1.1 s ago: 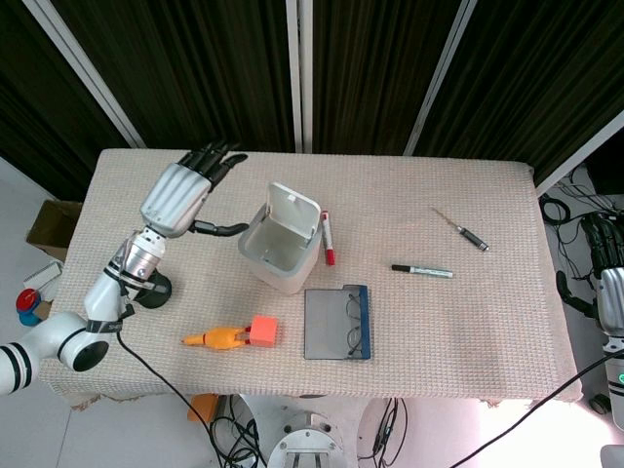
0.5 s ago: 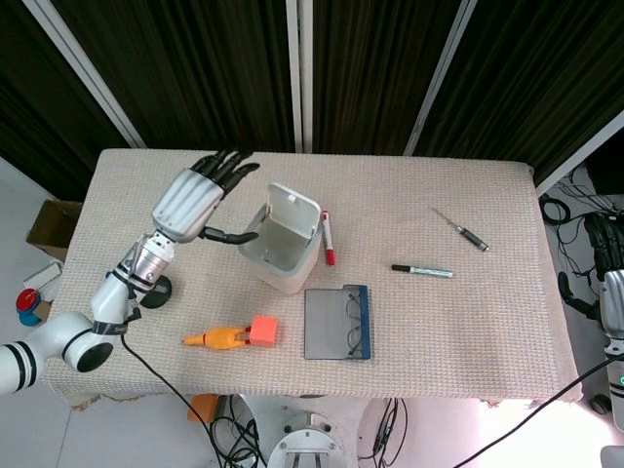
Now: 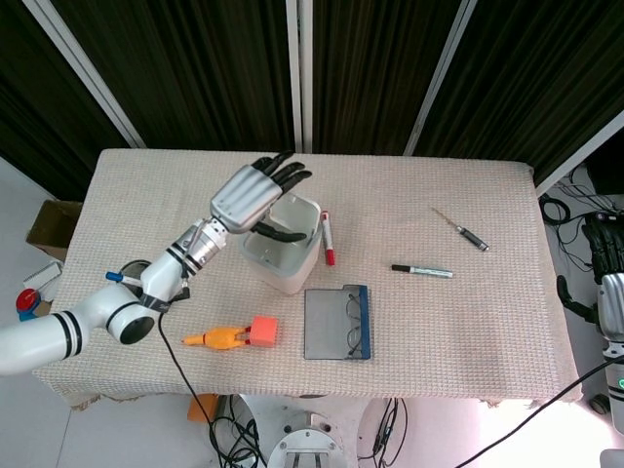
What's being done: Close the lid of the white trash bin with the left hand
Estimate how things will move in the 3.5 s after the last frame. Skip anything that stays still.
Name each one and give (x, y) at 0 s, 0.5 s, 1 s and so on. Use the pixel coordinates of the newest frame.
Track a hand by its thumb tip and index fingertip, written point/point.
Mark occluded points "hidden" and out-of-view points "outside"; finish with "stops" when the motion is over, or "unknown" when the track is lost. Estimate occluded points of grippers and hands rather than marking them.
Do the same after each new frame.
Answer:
white trash bin lid: (293, 211) (293, 213) (280, 235) stops
left robot hand: (306, 236)/(311, 174) (300, 242)/(303, 183) (280, 272)/(285, 214) (260, 292)/(267, 233) (267, 303)/(278, 243) (273, 305)/(285, 245) (232, 309)/(235, 248) (161, 316)/(148, 253)
right robot hand: (561, 277)/(585, 218) (570, 275)/(595, 220) (560, 288)/(581, 240) (562, 293)/(583, 247) (560, 298)/(581, 252) (561, 299)/(581, 253) (565, 305)/(584, 259) (571, 317)/(587, 270)

